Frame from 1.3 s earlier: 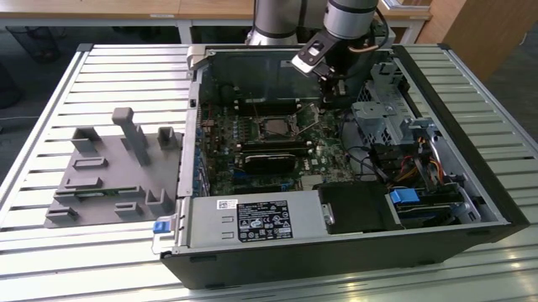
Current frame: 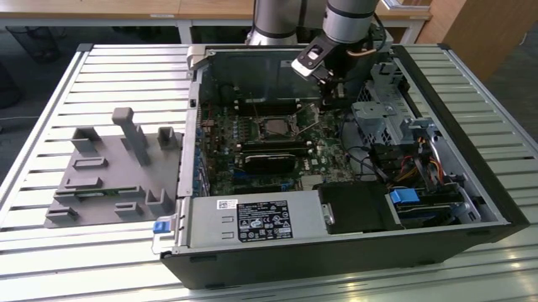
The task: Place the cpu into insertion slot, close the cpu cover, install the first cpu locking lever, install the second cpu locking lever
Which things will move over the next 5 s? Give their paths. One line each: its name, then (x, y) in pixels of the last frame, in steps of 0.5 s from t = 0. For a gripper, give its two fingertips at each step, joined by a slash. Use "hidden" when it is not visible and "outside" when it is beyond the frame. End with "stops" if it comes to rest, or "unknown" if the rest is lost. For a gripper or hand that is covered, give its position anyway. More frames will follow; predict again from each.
metal cpu cover: (306, 119) (305, 119) (304, 118) (303, 118) (303, 117) (300, 117) (297, 116) (294, 116) (291, 116) (289, 116) (287, 116)
gripper: (322, 115)/(322, 115) (320, 115)/(320, 115) (317, 115)/(317, 115) (314, 116)/(314, 115) (313, 117)/(313, 116) (311, 118)/(311, 118) (307, 118)/(307, 118) (303, 119)/(303, 118) (299, 119)/(299, 119) (296, 119)/(296, 119) (291, 119)/(291, 119)

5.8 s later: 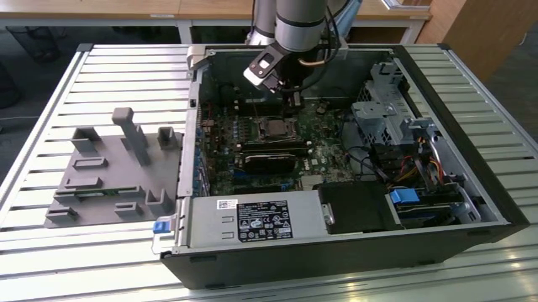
metal cpu cover: (283, 117) (282, 119) (281, 120) (280, 121) (279, 122) (278, 123) stops
gripper: (287, 123)/(287, 123) (286, 125)/(286, 125) (284, 126)/(284, 126) (281, 126)/(281, 126) (279, 127)/(279, 126) (278, 127)/(278, 127) (274, 127)/(274, 127) (270, 128)/(270, 128) stops

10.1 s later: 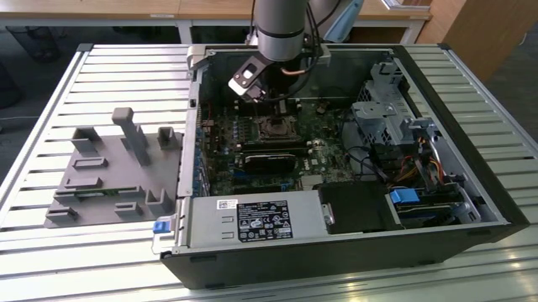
gripper: (277, 129)/(277, 129) (277, 129)/(277, 129) (277, 129)/(277, 129) (277, 128)/(277, 128) (278, 127)/(278, 127) (278, 124)/(278, 124) (279, 118)/(279, 117) (279, 111)/(279, 110) stops

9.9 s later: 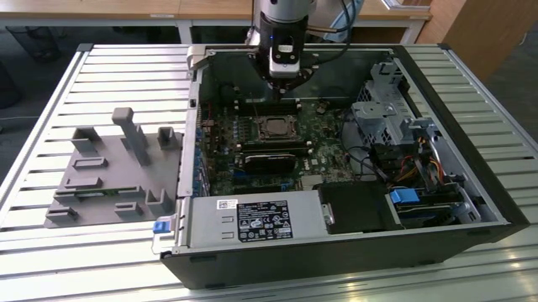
gripper: (277, 106)/(277, 106) (277, 106)/(277, 106) (277, 106)/(277, 106) (277, 106)/(276, 106) (276, 106)/(276, 106) (276, 106)/(276, 106) (276, 106)/(275, 106) (275, 106)/(275, 106) (271, 106)/(270, 106) (264, 106)/(263, 106) (262, 107)/(262, 107)

